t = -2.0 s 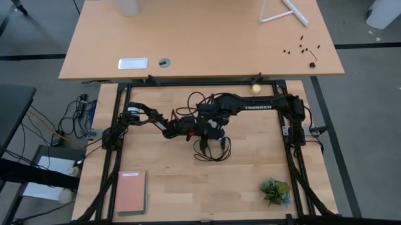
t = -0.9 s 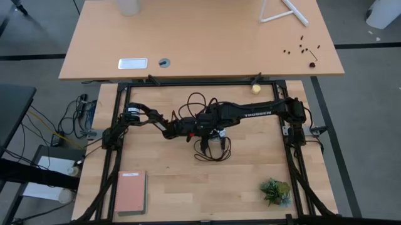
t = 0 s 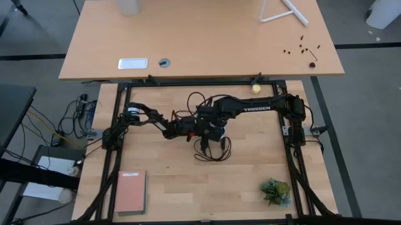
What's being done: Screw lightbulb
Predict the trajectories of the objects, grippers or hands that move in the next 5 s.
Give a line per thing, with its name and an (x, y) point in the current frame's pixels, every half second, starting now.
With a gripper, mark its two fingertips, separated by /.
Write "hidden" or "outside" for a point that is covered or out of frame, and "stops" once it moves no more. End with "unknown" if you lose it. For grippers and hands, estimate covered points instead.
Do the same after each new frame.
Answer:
robot's right gripper: (214, 129)/(218, 120) (223, 125)/(215, 117) (224, 130)/(220, 115) (224, 135)/(231, 122) (221, 137)/(230, 127) (216, 128)/(225, 119) (226, 127)/(237, 120) (216, 127)/(225, 118) (227, 127)/(237, 120) (216, 126)/(225, 117) (227, 126)/(238, 119)

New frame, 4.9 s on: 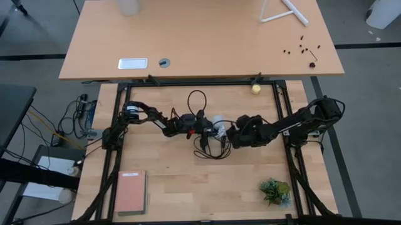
white light bulb: (218, 122) (217, 121) (213, 121) (213, 121) (214, 118) (214, 118) (214, 117) (215, 116) (229, 116) (230, 130) hidden
robot's right gripper: (231, 122)/(243, 116) (216, 127)/(226, 117) (229, 122)/(240, 117) (216, 127)/(225, 117) (211, 124)/(219, 114) (210, 125)/(218, 115) (210, 123)/(217, 114) (209, 120)/(213, 114) (225, 118)/(229, 114) (233, 134)/(239, 132) (234, 138)/(241, 135)

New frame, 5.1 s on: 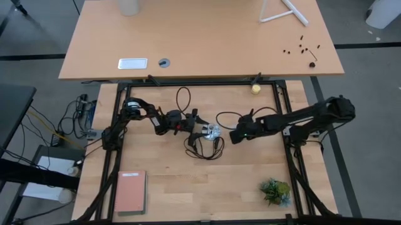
robot's left gripper: (210, 125)/(209, 134) (204, 117)/(204, 128) (192, 113)/(193, 123) (191, 124)/(189, 134) (186, 128)/(185, 134) (178, 131)/(178, 134) (171, 130)/(171, 133) (168, 130)/(168, 133) (168, 134)/(168, 137) (165, 137)/(165, 140) (164, 136)/(164, 139)
robot's right gripper: (233, 137)/(242, 134) (236, 132)/(244, 127) (240, 135)/(244, 128) (239, 138)/(239, 130) (240, 143)/(240, 136) (240, 143)/(239, 136) (240, 141)/(240, 134) (248, 133)/(247, 126) (257, 128)/(255, 120) (256, 130)/(254, 123) (251, 135)/(250, 128)

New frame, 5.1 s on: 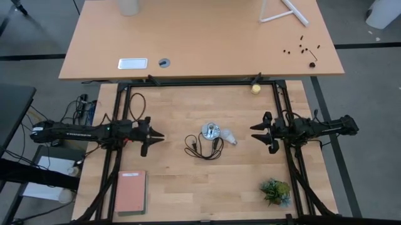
robot's left gripper: (164, 137)/(164, 140) (165, 132)/(165, 135) (162, 131)/(162, 135) (158, 131)/(158, 135) (158, 133)/(157, 136) stops

